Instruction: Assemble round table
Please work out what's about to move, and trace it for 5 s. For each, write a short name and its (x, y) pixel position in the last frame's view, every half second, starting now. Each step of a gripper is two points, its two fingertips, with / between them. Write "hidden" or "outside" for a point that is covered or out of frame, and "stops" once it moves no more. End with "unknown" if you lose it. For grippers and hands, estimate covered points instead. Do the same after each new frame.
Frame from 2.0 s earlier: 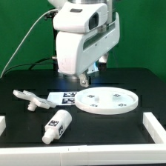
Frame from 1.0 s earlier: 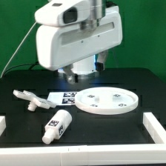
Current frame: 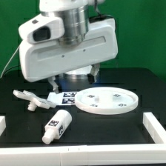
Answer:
white cylindrical table leg: (58, 126) (58, 126) (58, 126) (58, 126) (54, 125) (50, 118) (47, 112) (37, 115) (26, 123) (23, 124) (21, 124)
gripper: (60, 94)/(88, 85) (50, 99)/(79, 95) (41, 109)/(68, 109) (38, 132)/(64, 133) (42, 133)/(60, 133) (46, 122)/(59, 118) (45, 122)/(56, 116) (39, 123)/(44, 116) (36, 127)/(32, 121) (33, 127)/(26, 122) (32, 126)/(23, 121)

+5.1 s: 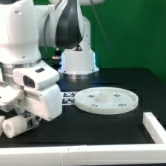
gripper: (32, 126)/(23, 121) (36, 123)/(21, 113) (43, 113)/(42, 102) (42, 108)/(51, 98) (60, 92)/(81, 86) (62, 90)/(84, 85) (80, 82)/(100, 78) (91, 86)/(112, 84) (93, 87)/(114, 85) (95, 93)/(116, 92) (95, 100)/(115, 98)

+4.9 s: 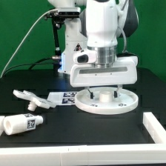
white round tabletop: (107, 101) (106, 101) (103, 95) (104, 93) (103, 101) (103, 108) (104, 116) (105, 126) (107, 130) stops
gripper: (94, 99)/(114, 98) (99, 100)/(113, 99) (92, 95)/(106, 93) (97, 91)/(110, 89) (95, 100)/(110, 96) (95, 105)/(109, 101) (95, 115)/(110, 110) (96, 129)/(111, 123) (99, 133)/(114, 127) (91, 124)/(115, 116) (80, 109)/(105, 101)

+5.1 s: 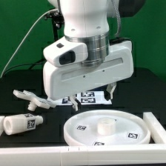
gripper: (79, 109)/(105, 101) (65, 108)/(94, 104) (60, 107)/(87, 107) (54, 107)/(79, 108) (34, 100)/(58, 102) (25, 101)/(44, 106) (11, 104)/(28, 109) outside/(10, 110) (2, 107)/(17, 115) (0, 111)/(14, 119) (5, 120)/(18, 131)

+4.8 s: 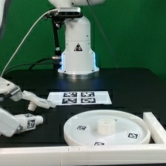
white cylindrical table leg: (22, 124) (22, 124) (23, 124) (27, 124) (26, 127) (24, 128) stops
gripper: (4, 119)/(17, 129) (9, 122)/(22, 132) (11, 124)/(22, 132) (12, 124)/(21, 130) (28, 106)/(32, 108) (34, 105)/(39, 106) (14, 109)/(37, 107) (11, 113)/(35, 114) (11, 116)/(36, 117) (9, 121)/(35, 120) (13, 110)/(38, 110)

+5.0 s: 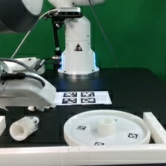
white cylindrical table leg: (24, 128) (24, 128) (24, 128) (24, 128) (24, 128) (24, 128) (24, 129) (31, 117) (51, 103) (81, 86) (102, 90)
gripper: (13, 110)/(38, 110) (13, 117)/(36, 118) (15, 124)/(37, 126) (12, 125)/(35, 126) (11, 124)/(34, 126) (15, 127)/(38, 130) (19, 128)/(33, 129) (28, 112)/(43, 113) (46, 103)/(62, 103) (68, 90)/(86, 90) (90, 89)/(109, 89)

